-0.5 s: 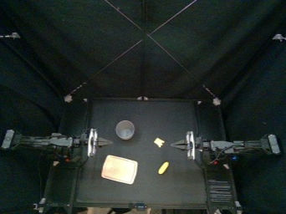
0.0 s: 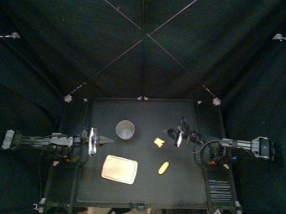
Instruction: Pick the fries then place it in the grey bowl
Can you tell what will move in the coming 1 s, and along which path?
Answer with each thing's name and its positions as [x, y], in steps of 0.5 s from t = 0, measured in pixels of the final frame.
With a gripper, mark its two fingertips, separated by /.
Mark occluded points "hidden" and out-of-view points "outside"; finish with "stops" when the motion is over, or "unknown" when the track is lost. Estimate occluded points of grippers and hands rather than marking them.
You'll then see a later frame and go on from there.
right gripper: [163, 130]/[164, 132] [163, 126]/[163, 136] [159, 132]/[160, 141]

